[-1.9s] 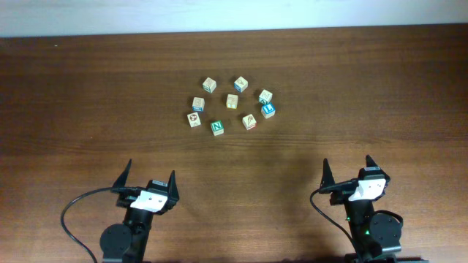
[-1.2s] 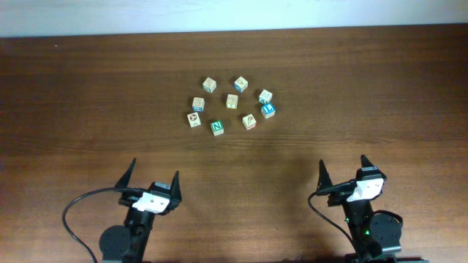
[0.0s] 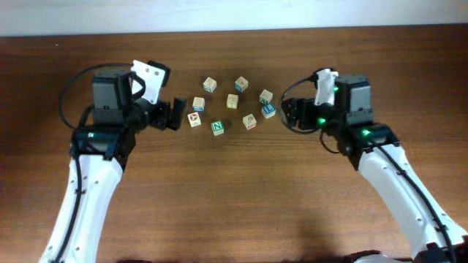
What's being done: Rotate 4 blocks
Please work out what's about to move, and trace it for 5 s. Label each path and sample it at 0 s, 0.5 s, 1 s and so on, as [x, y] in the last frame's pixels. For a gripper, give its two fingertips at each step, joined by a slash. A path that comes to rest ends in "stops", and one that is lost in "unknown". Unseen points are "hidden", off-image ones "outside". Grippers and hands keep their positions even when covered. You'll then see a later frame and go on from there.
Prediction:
red-edged picture block: [249, 122] hidden hidden hidden [253, 162] [253, 162] [253, 162] [253, 162] [253, 162] [253, 162] [258, 160]
blue L block: [268, 110] hidden hidden hidden [268, 110] hidden [271, 156] stops
green-edged picture block: [265, 96] hidden hidden [265, 96] [265, 96] [265, 96] [265, 96] hidden hidden [230, 145] [237, 150]
robot's left gripper: [150, 90]/[186, 102] [108, 100]/[145, 94] stops
robot's right gripper: [283, 105]/[308, 102] [245, 111]/[265, 110] [241, 122]/[252, 121] [253, 153]/[260, 154] [249, 150]/[263, 152] [261, 110]/[272, 106] [265, 152]/[272, 151] [259, 142]/[273, 140] [262, 90]/[273, 94] [251, 100]/[259, 100] [243, 160]/[251, 159]

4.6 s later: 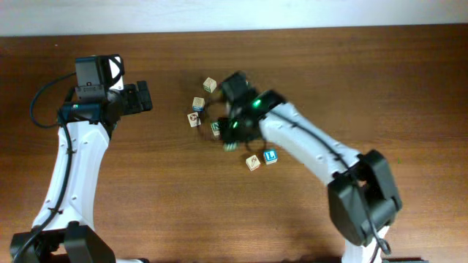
red-edged picture block: [253, 162] [259, 160] [264, 158] [265, 157] [265, 157] [265, 157] [266, 157] [270, 157] hidden hidden hidden
blue L block: [271, 156] [273, 156] [276, 156] [276, 156] [276, 156] [276, 156] [277, 156] [281, 156] stops
green-edged picture block: [230, 145] [239, 151] [249, 157] [251, 159] [251, 159] [251, 159] [253, 159] [259, 158] hidden hidden hidden
green N block: [217, 128] [217, 128] [217, 128] hidden [235, 159] [235, 159] [240, 159] [248, 158] [252, 157] stops
robot's right gripper: [225, 134]/[233, 133] [245, 156]/[253, 155] [235, 143]/[249, 141] [209, 125]/[222, 120] [224, 144]/[229, 141] [220, 148]/[230, 140] [229, 164]/[230, 163] [243, 153]/[243, 153] [267, 171]/[267, 171] [261, 167]/[261, 167] [260, 166]/[261, 166]

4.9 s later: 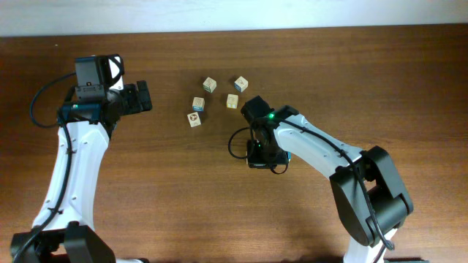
red-edged picture block: hidden hidden [273, 157] [258, 158] [247, 159] [248, 159] [250, 160] [251, 160] [250, 160] [250, 160] [241, 155]
blue L block: [284, 156] hidden [284, 156] [269, 157] [258, 159] [259, 159] [261, 160] [262, 160] [261, 160] [261, 160] [251, 155]
green-edged picture block: hidden hidden [263, 156] [247, 157] [236, 157] [237, 158] [239, 158] [240, 159] [240, 159] [239, 158] [230, 154]
green N block: [252, 157] [252, 157] [252, 157] [236, 157] [225, 157] [226, 157] [228, 158] [229, 158] [229, 158] [228, 157] [221, 155]
robot's left gripper: [108, 100]/[145, 94] [108, 100]/[145, 94] [108, 101]/[145, 94] [123, 112]/[158, 105] [207, 144]/[207, 144] [220, 154]/[220, 154] [223, 157]/[223, 157] [224, 157]/[224, 157] [224, 156]/[224, 156] [224, 156]/[224, 156] [219, 155]/[219, 155]
robot's right gripper: [260, 166]/[260, 166] [262, 165]/[262, 165] [314, 143]/[314, 143] [276, 156]/[276, 156] [268, 156]/[268, 156] [268, 156]/[268, 156] [268, 156]/[268, 156] [275, 158]/[275, 158] [272, 161]/[272, 161] [268, 161]/[268, 162] [260, 158]/[260, 158]

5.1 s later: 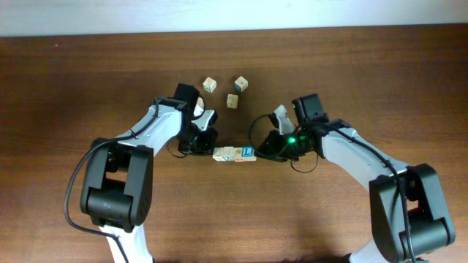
red-edged picture block: [238, 154] [227, 150] [227, 150] [227, 150] hidden hidden hidden [225, 151] stops
blue L block: [249, 153] [230, 146] [227, 145] [227, 146] hidden hidden hidden [225, 147] stops
robot's left gripper: [216, 155]/[216, 155] [221, 156]/[221, 156] [209, 137]/[209, 137] [197, 118]/[197, 118] [196, 107]/[196, 107] [196, 104]/[196, 104] [170, 62]/[170, 62] [130, 69]/[175, 72] stops
robot's right gripper: [255, 154]/[255, 154] [231, 149]/[231, 149] [231, 144]/[231, 144] [226, 145]/[231, 144] [222, 146]/[228, 145] [216, 145]/[223, 143] [273, 135]/[302, 127] [319, 150]/[365, 147] [326, 129]/[372, 116] [318, 158]/[357, 147] [316, 164]/[354, 154]

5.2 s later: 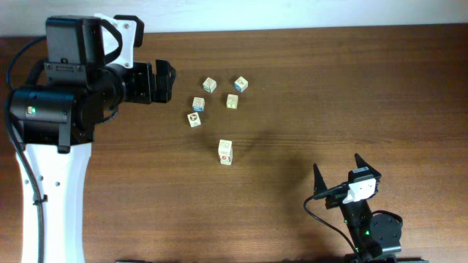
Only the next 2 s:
robot's left gripper: [129, 69]/[174, 72] [120, 87]/[165, 97] [125, 160]/[166, 168] [119, 164]/[160, 167] [119, 164]/[160, 167]

